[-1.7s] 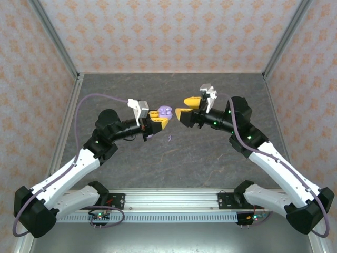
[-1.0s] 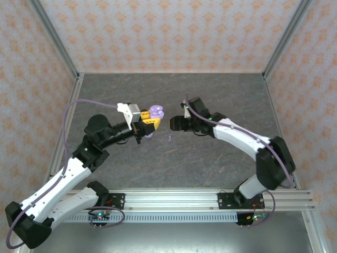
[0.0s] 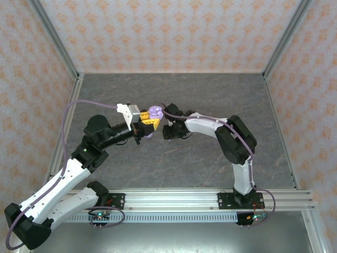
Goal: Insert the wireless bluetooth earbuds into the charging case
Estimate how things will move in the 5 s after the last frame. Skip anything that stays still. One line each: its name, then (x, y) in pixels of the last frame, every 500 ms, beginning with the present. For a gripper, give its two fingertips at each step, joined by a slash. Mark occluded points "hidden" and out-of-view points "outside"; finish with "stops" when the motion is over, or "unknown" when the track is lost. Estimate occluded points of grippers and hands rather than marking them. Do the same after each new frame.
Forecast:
purple earbud charging case: (156, 113) (156, 113) (156, 113) (156, 113) (156, 113) (156, 113) (158, 112) (160, 111) (162, 112) (164, 112) (165, 112)
purple earbud: (170, 138) hidden hidden hidden (174, 139) (174, 139) hidden hidden hidden hidden (161, 109)
robot's left gripper: (157, 116)/(159, 119) (157, 116)/(159, 119) (157, 116)/(159, 119) (157, 116)/(158, 119) (157, 116)/(158, 119) (157, 117)/(159, 119) (157, 117)/(159, 119) (161, 114)/(163, 117) (165, 113)/(167, 116) stops
robot's right gripper: (167, 136)/(172, 135) (168, 138)/(174, 136) (172, 139)/(178, 137) (170, 135)/(176, 133) (170, 136)/(175, 135) (172, 137)/(174, 136) (174, 134)/(176, 133) (182, 107)/(184, 106) (172, 108)/(173, 106) (164, 107)/(165, 105) (164, 109)/(165, 107)

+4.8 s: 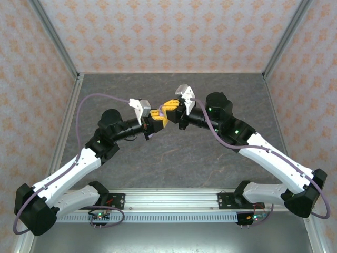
robot's right gripper: (163, 108)/(165, 106) (163, 111)/(165, 108) (162, 112)/(167, 104) (170, 104)/(179, 95) (174, 112)/(183, 104) (172, 113)/(180, 106) (170, 115)/(179, 108) (169, 115)/(176, 108) (167, 115)/(175, 108) (166, 115)/(174, 107) (173, 109)/(182, 99)

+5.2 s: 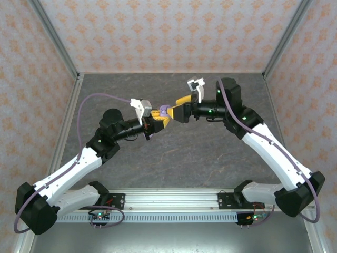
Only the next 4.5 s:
purple earbud charging case: (166, 112) (167, 113) (168, 114) (169, 118) (170, 124) (168, 130) (167, 131) stops
robot's left gripper: (167, 115)/(169, 117) (167, 115)/(169, 118) (169, 115)/(170, 118) (171, 119)/(172, 120) (169, 129)/(171, 129) (168, 132)/(170, 132) (162, 133)/(170, 132) (139, 109)/(156, 110) (99, 115)/(120, 114) (103, 120)/(122, 119)
robot's right gripper: (169, 111)/(176, 103) (164, 116)/(168, 111) (168, 116)/(172, 109) (193, 102)/(212, 100) (204, 108)/(225, 108) (205, 109)/(225, 109) (207, 109)/(228, 109) (225, 109)/(247, 113) (232, 122)/(251, 128) (228, 116)/(246, 120)

